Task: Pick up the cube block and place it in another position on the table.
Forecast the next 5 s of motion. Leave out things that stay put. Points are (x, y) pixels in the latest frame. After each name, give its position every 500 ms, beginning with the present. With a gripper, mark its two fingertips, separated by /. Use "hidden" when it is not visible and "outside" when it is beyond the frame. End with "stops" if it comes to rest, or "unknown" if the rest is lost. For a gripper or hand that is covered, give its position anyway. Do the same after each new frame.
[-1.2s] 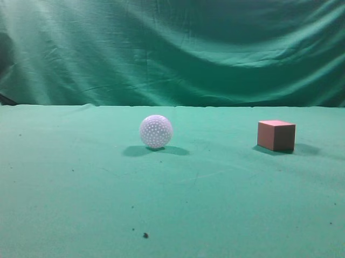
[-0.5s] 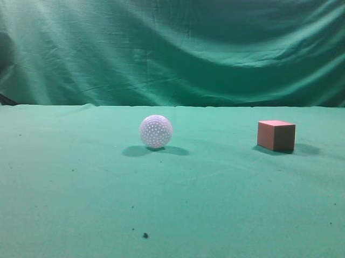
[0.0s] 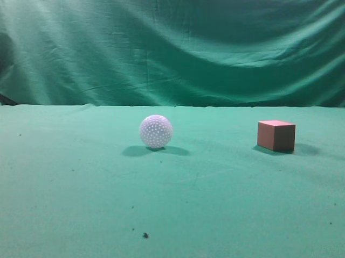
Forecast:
reddish cube block: (276, 135) (276, 135) (276, 135) (276, 135) (276, 135) (273, 128) (268, 97) (271, 108) (270, 118) stops
black robot gripper: outside outside outside (299, 51)/(323, 58) (285, 83)/(311, 87) (261, 127)/(289, 126) (260, 97)/(281, 95) (254, 103)/(285, 102) outside outside outside

